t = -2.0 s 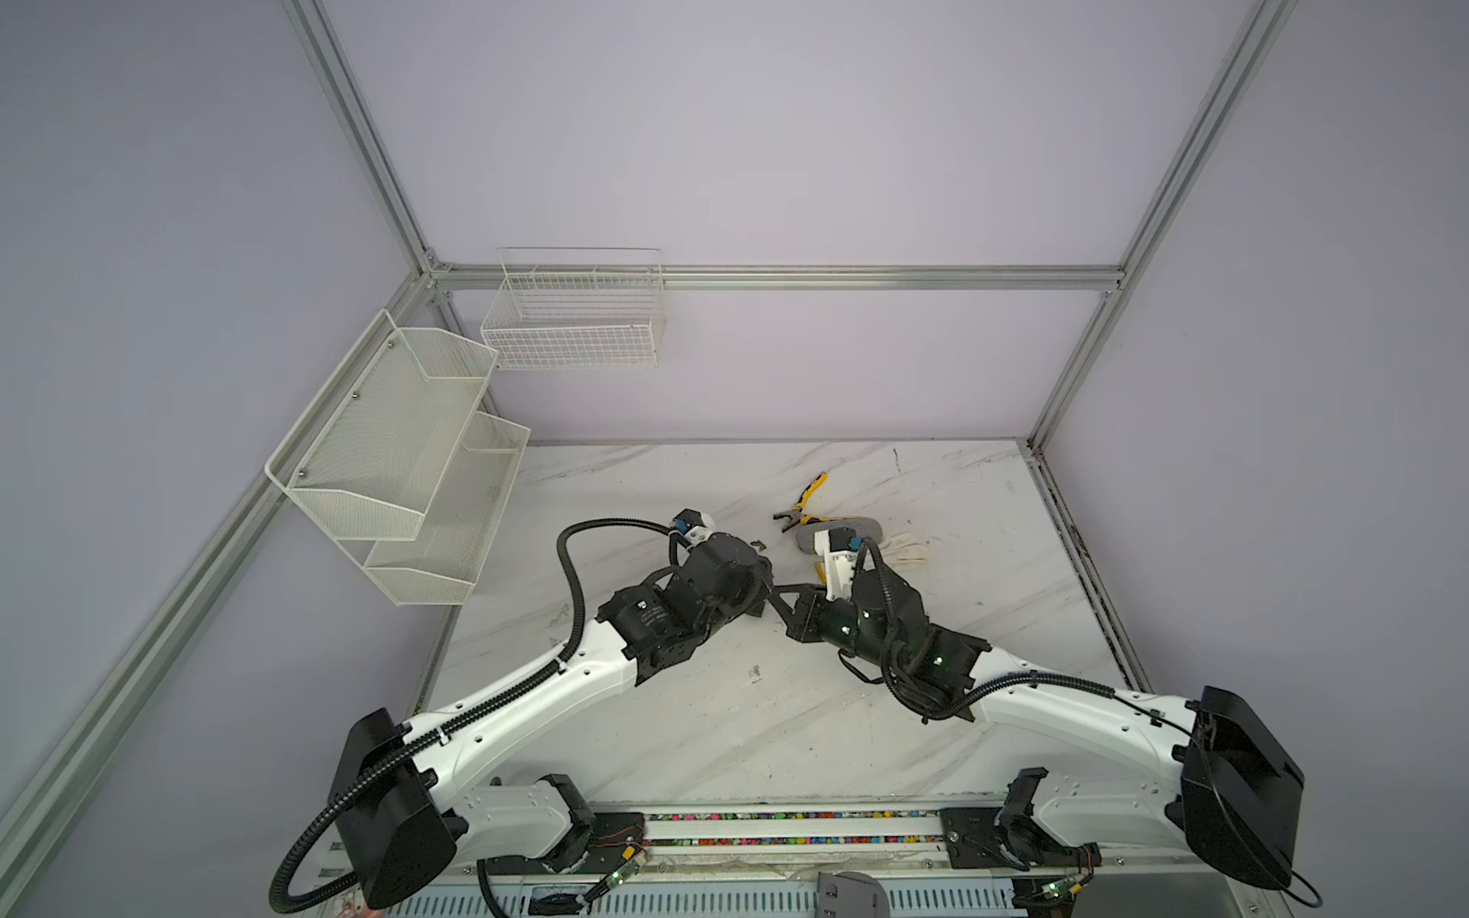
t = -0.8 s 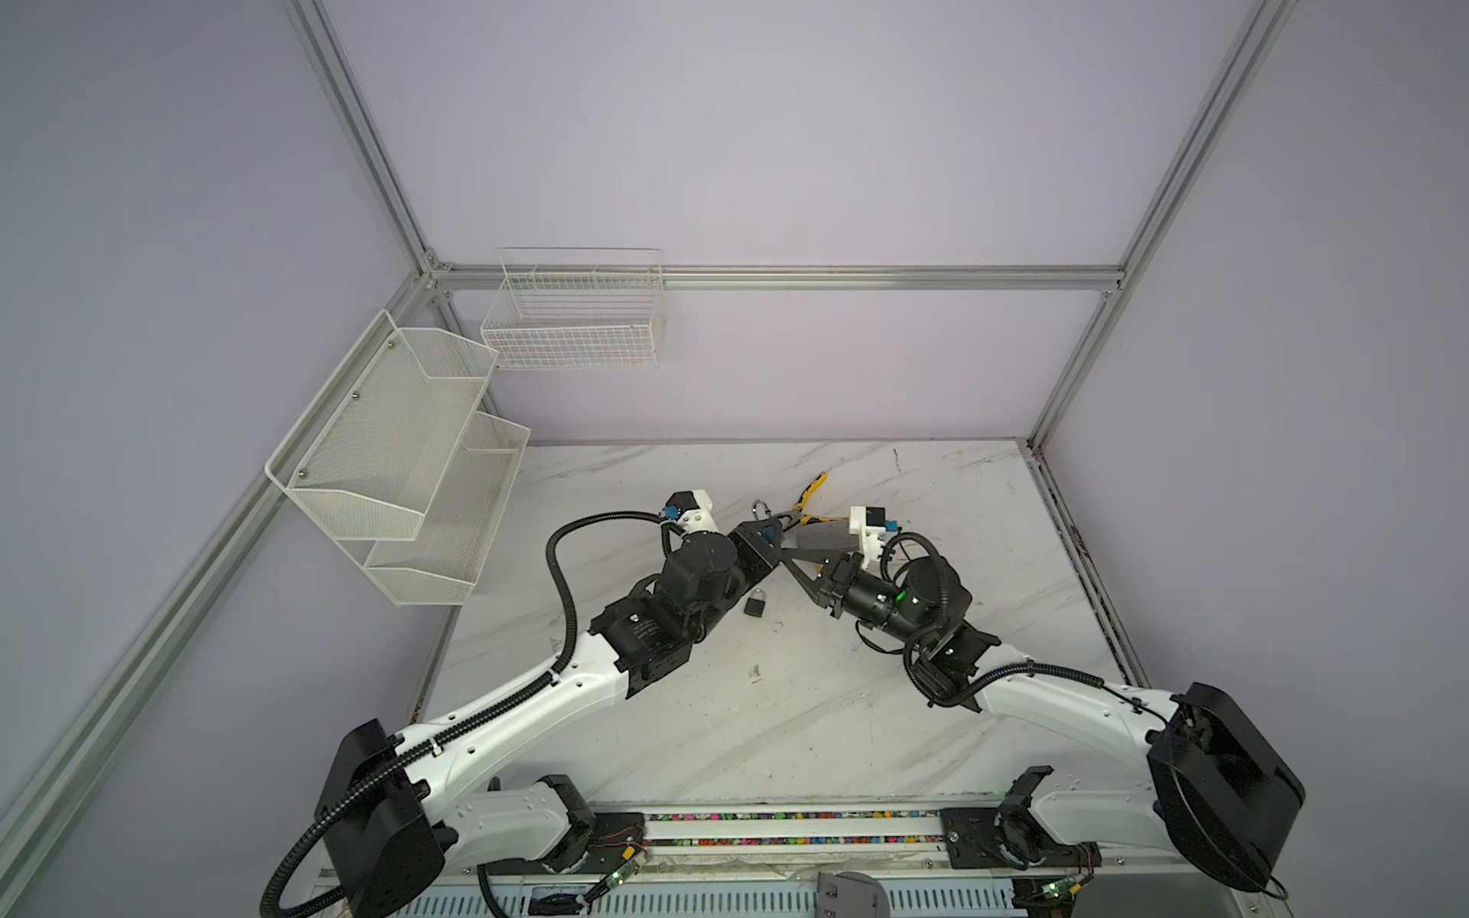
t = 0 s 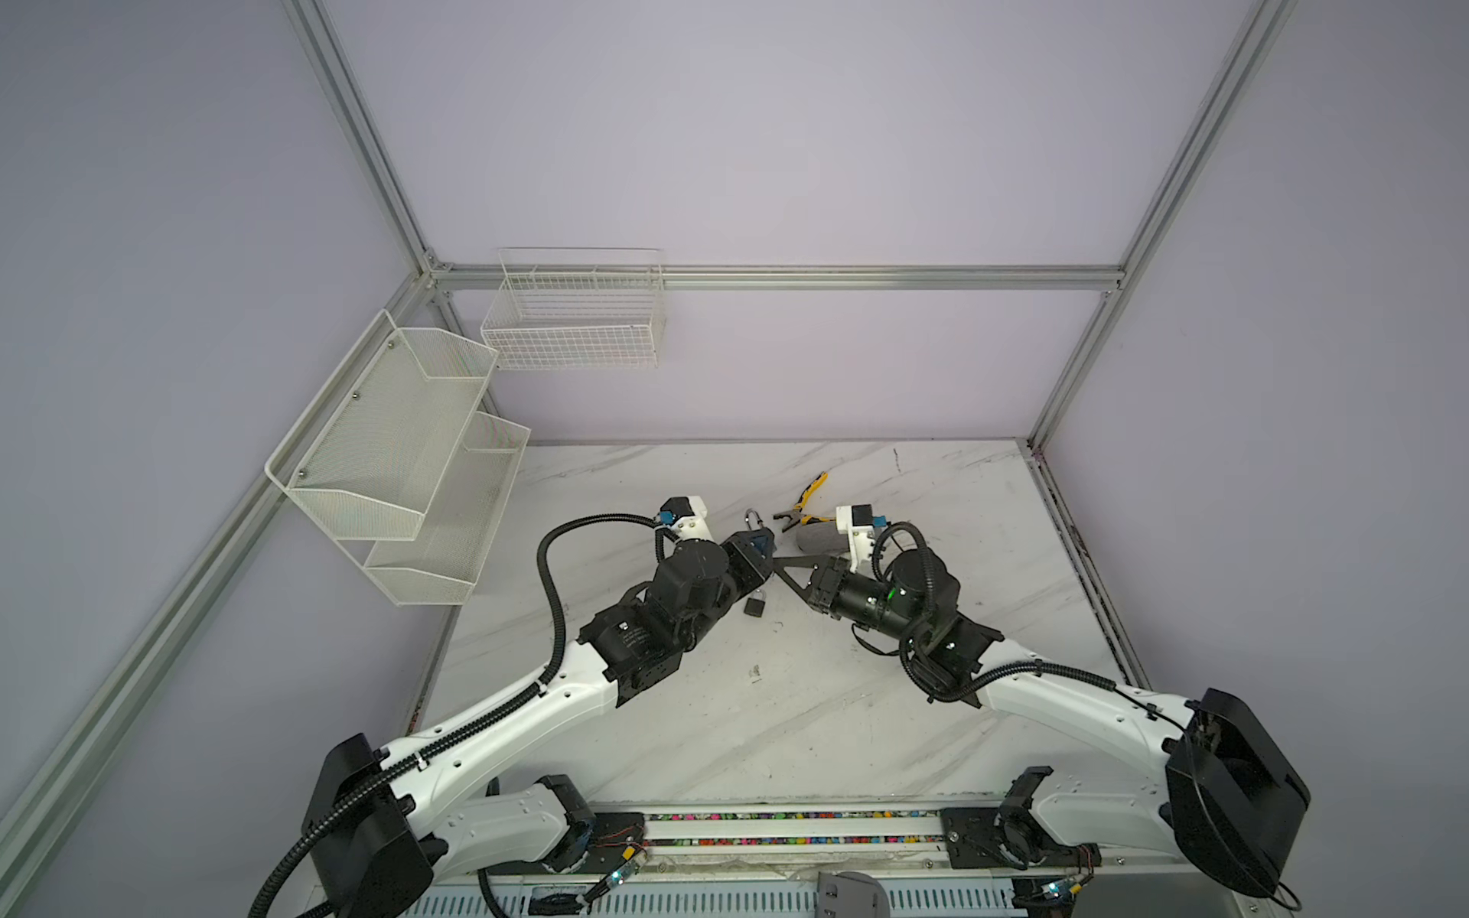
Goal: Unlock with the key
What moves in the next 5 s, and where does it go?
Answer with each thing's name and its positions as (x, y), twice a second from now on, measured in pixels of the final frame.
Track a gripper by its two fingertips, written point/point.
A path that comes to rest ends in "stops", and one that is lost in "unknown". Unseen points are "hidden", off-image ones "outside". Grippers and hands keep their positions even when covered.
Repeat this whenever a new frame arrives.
blue padlock: (757, 535) (727, 541) (736, 574) (746, 567) (748, 569) (748, 571) (748, 568) (750, 569) (752, 568) (752, 568) (778, 588)
robot's left gripper: (755, 546)/(770, 535) (721, 553)/(740, 548) (725, 586)/(744, 595) (737, 566)/(756, 579) (736, 567)/(755, 580) (737, 569)/(756, 582) (734, 566)/(754, 579) (739, 566)/(758, 580) (740, 566)/(759, 580) (739, 560)/(758, 574) (756, 588)/(775, 598)
robot's right gripper: (774, 562)/(775, 563) (790, 557)/(807, 560) (788, 541)/(817, 537) (754, 532)/(788, 522) (744, 540)/(782, 526) (752, 543)/(792, 526) (766, 541)/(805, 525) (765, 527)/(806, 510) (763, 540)/(803, 522) (776, 549)/(816, 530) (830, 526)/(875, 522)

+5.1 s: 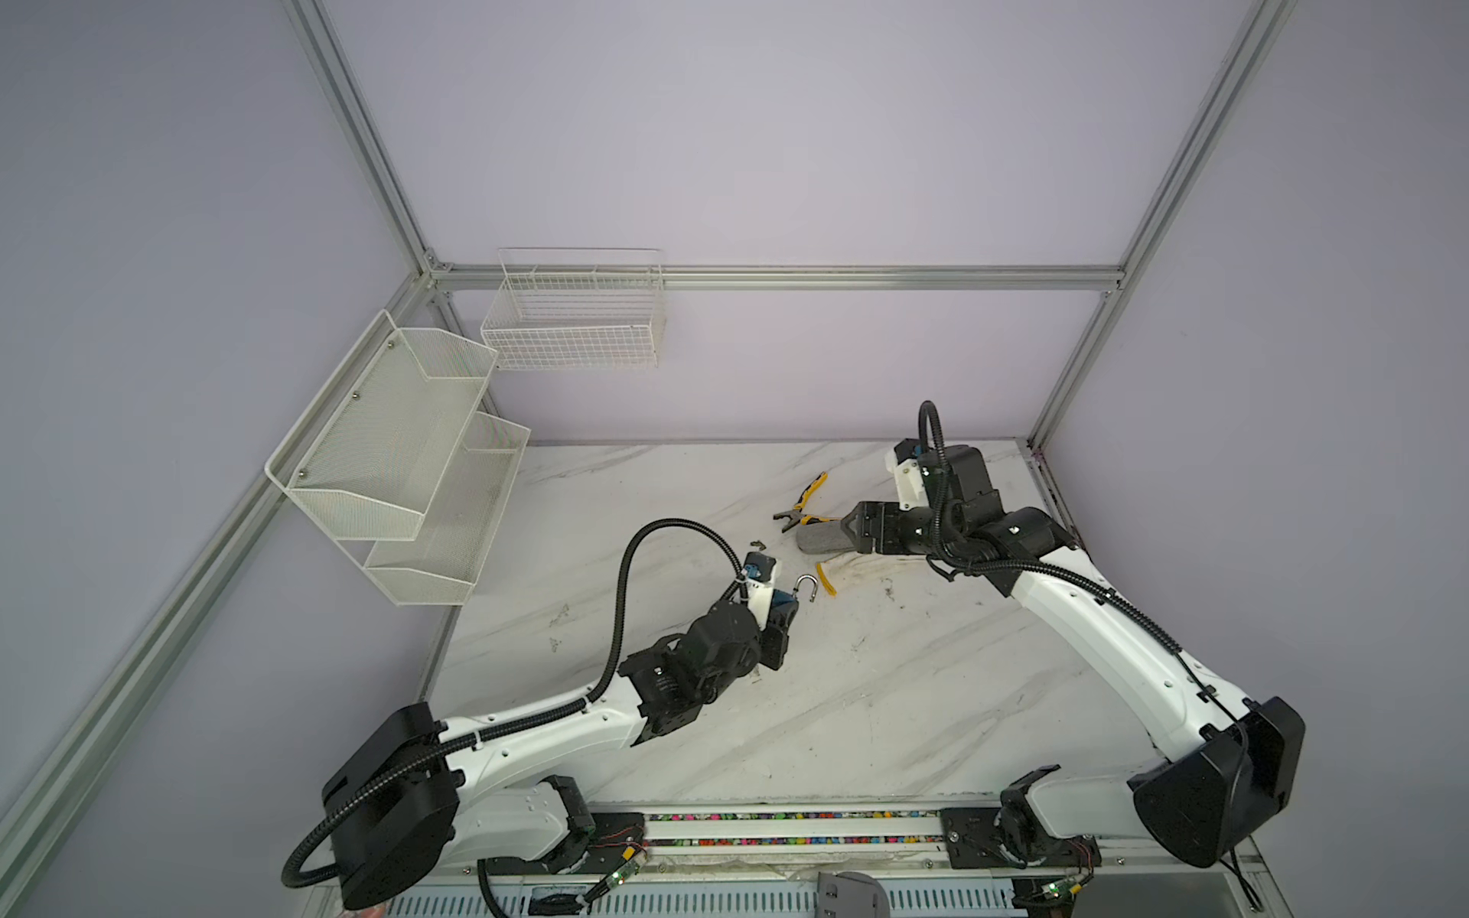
blue padlock: (792, 597) hidden hidden hidden hidden (854, 631) (854, 631) hidden (854, 631) stops
robot's left gripper: (774, 594)/(794, 603) (818, 614)/(839, 616) (838, 627)/(858, 627) (840, 633)/(860, 633) (841, 633)/(866, 632) (831, 603)/(875, 601) (710, 579)/(774, 572) (629, 588)/(694, 575) (586, 611)/(649, 588) (557, 627)/(620, 595) (537, 647)/(597, 608)
robot's right gripper: (842, 524)/(887, 525) (905, 512)/(949, 532) (915, 511)/(956, 536) (914, 512)/(954, 537) (913, 512)/(952, 537) (918, 500)/(958, 523) (838, 517)/(884, 527) (721, 609)/(771, 602) (678, 669)/(721, 658) (650, 657)/(686, 646) (641, 658)/(679, 645)

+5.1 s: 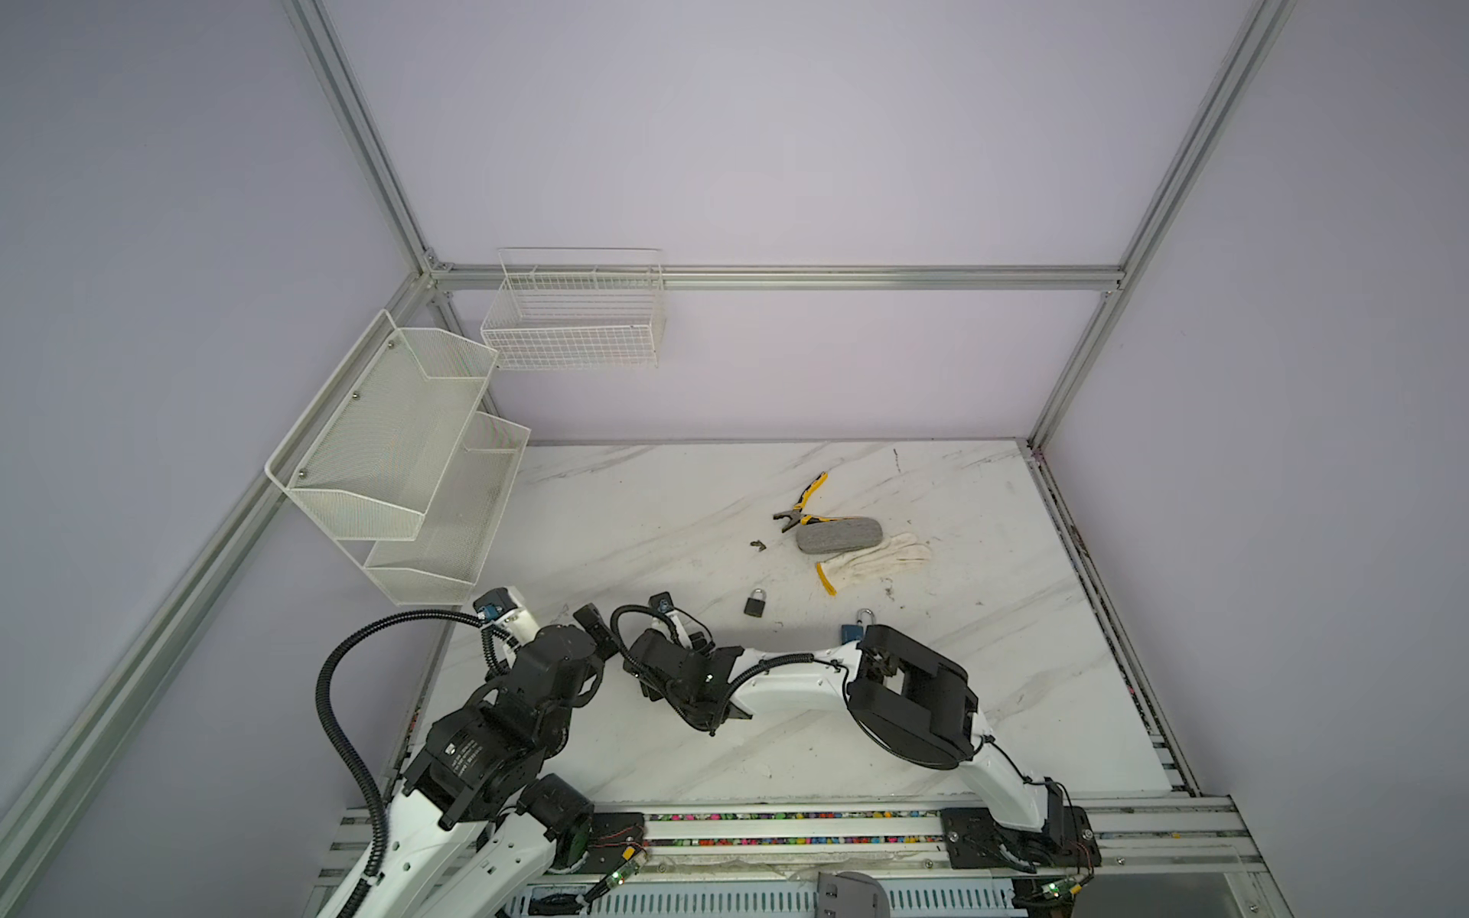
robot's left gripper: (535, 648)/(596, 609) (538, 650)/(597, 609) (547, 644)/(605, 604) (548, 644)/(606, 604) (553, 642)/(611, 603) (557, 641)/(614, 603) (560, 639)/(618, 601) (568, 634)/(624, 597) (596, 618)/(647, 584) (672, 581)/(710, 565) (723, 570)/(739, 564)
robot's right gripper: (642, 660)/(681, 645) (666, 668)/(704, 651) (675, 664)/(710, 648) (677, 661)/(697, 650) (680, 659)/(694, 651) (681, 662)/(691, 657) (686, 661)/(690, 658) (707, 660)/(709, 658) (723, 627)/(725, 626) (744, 603)/(746, 601) (740, 600)/(742, 598)

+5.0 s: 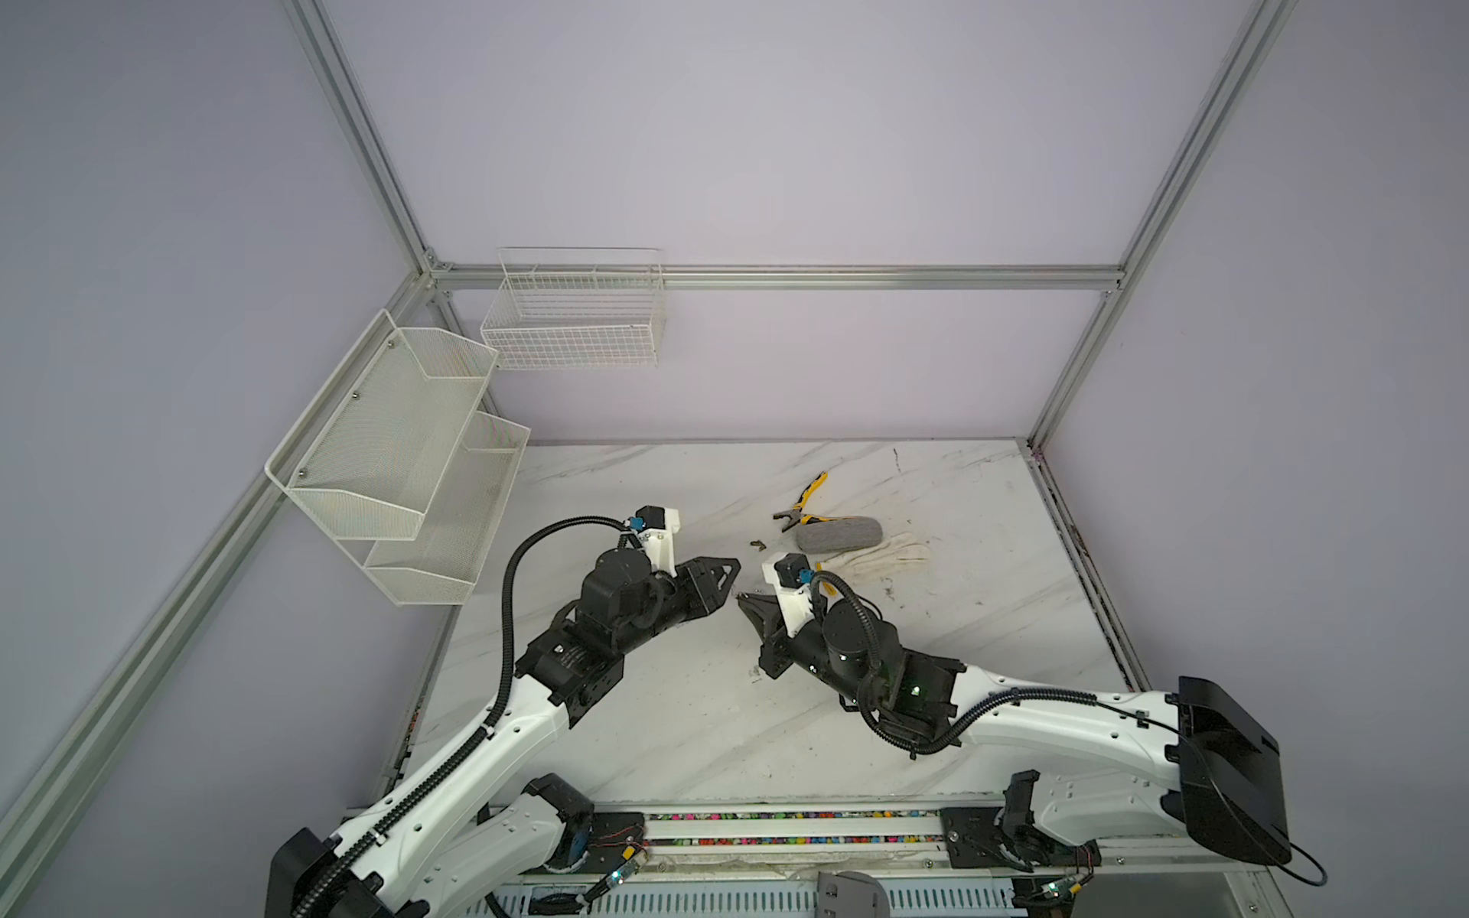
silver key with ring: (732, 588) (729, 588) (729, 587) (731, 586) (734, 585) (749, 571) (760, 565) (769, 565) stops
robot's left gripper: (723, 570)/(739, 564) (736, 573)/(741, 571) (739, 572)/(740, 572) (737, 571)/(739, 570) (737, 560)/(739, 560) (754, 542)/(755, 543) (768, 536)/(769, 536) (779, 536)/(780, 537) stops
robot's right gripper: (740, 600)/(742, 598) (738, 599)/(740, 597) (737, 598)/(739, 596) (731, 599)/(752, 585) (759, 573)/(784, 555) (785, 568)/(795, 559) (782, 564)/(783, 559) stops

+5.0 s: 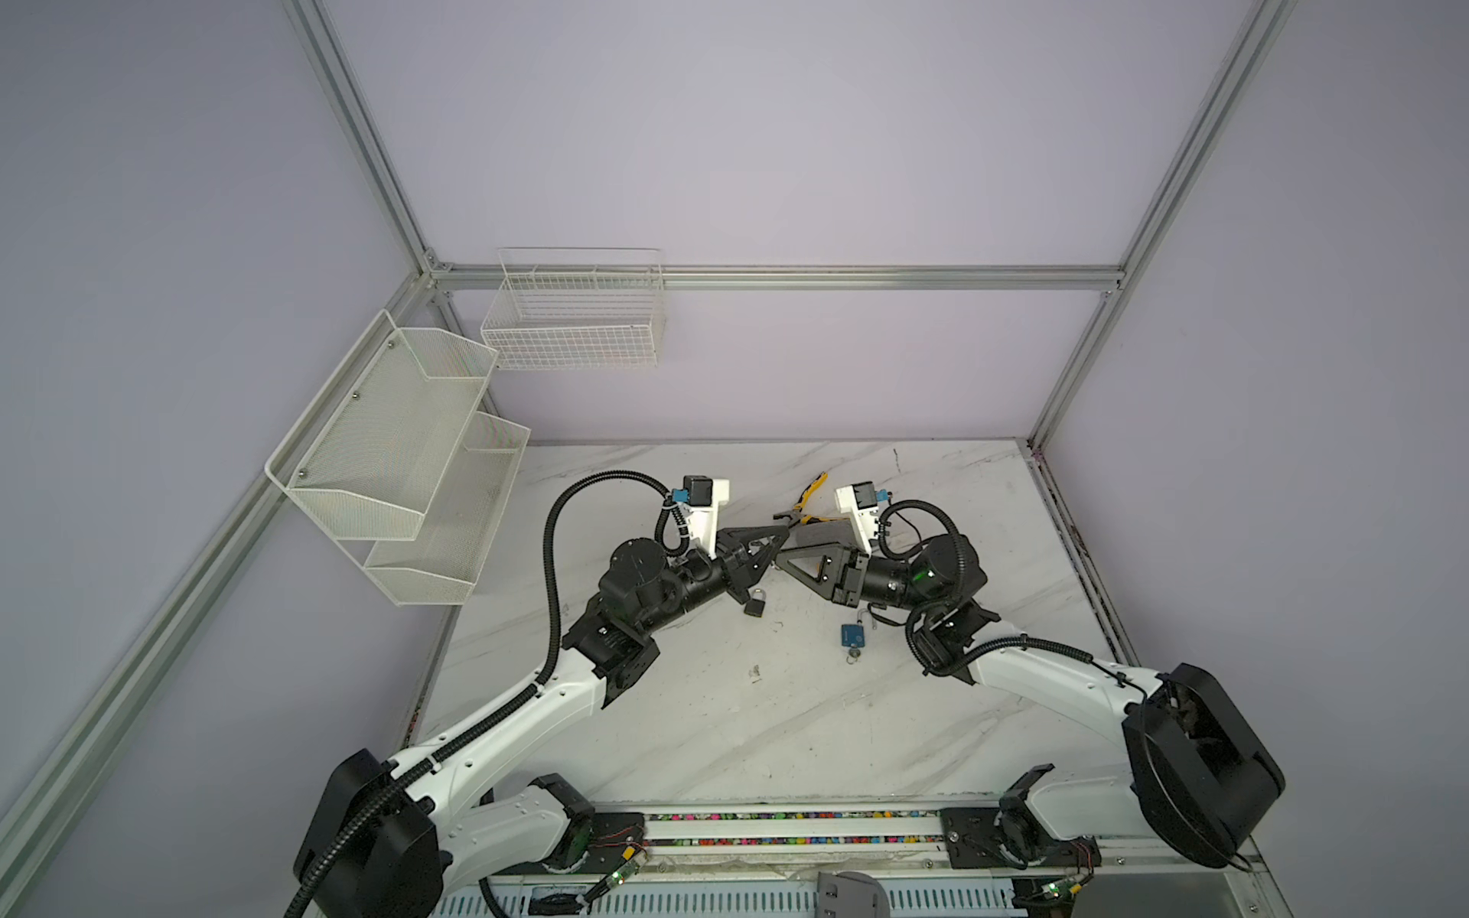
silver key with ring: (774, 560) (774, 558) (774, 554) (792, 547) (813, 544) (828, 554) (840, 562) stops
robot's left gripper: (787, 532)/(788, 533) (788, 530)/(790, 531) (784, 530)/(791, 533) (750, 521)/(786, 535) (718, 539)/(770, 542) (726, 560)/(773, 567) (730, 591)/(769, 597) (744, 604)/(777, 610) stops
robot's right gripper: (776, 560)/(776, 558) (772, 561)/(772, 560) (772, 559)/(772, 559) (784, 555)/(785, 554) (818, 558)/(819, 558) (839, 573)/(840, 573) stops

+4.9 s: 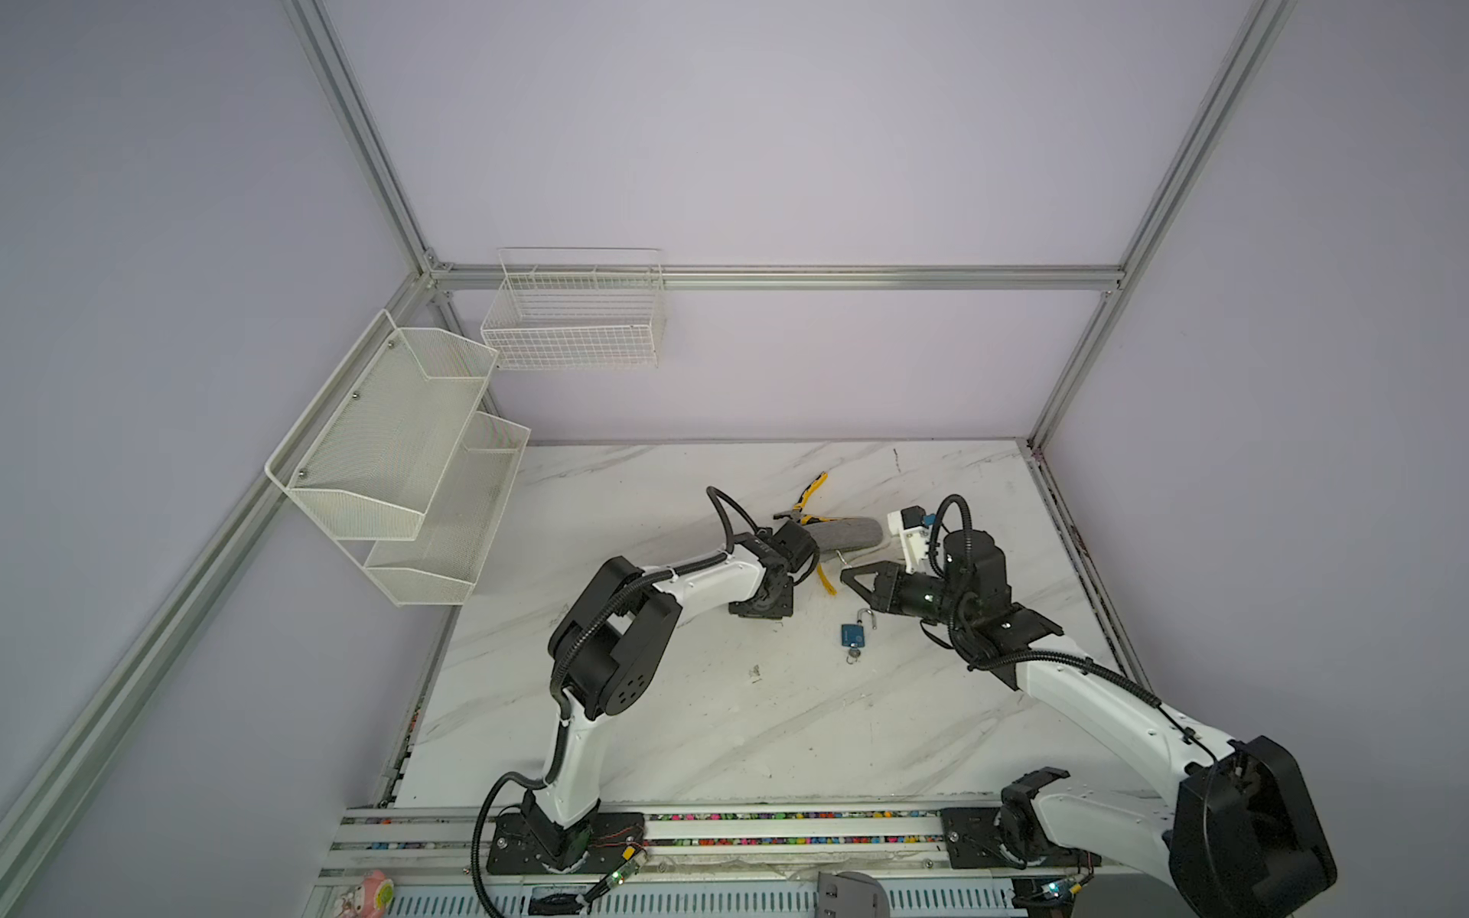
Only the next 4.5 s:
silver key with ring: (840, 562) (842, 567) (833, 581) (795, 603) (777, 606) (772, 604) stops
robot's left gripper: (754, 608)/(769, 609) (754, 607)/(770, 607) (756, 587)/(772, 581) stops
robot's right gripper: (843, 575)/(845, 575) (845, 580)/(847, 580) (835, 594)/(837, 595) (787, 633)/(789, 634) (773, 622)/(774, 623) (773, 615)/(775, 616) stops

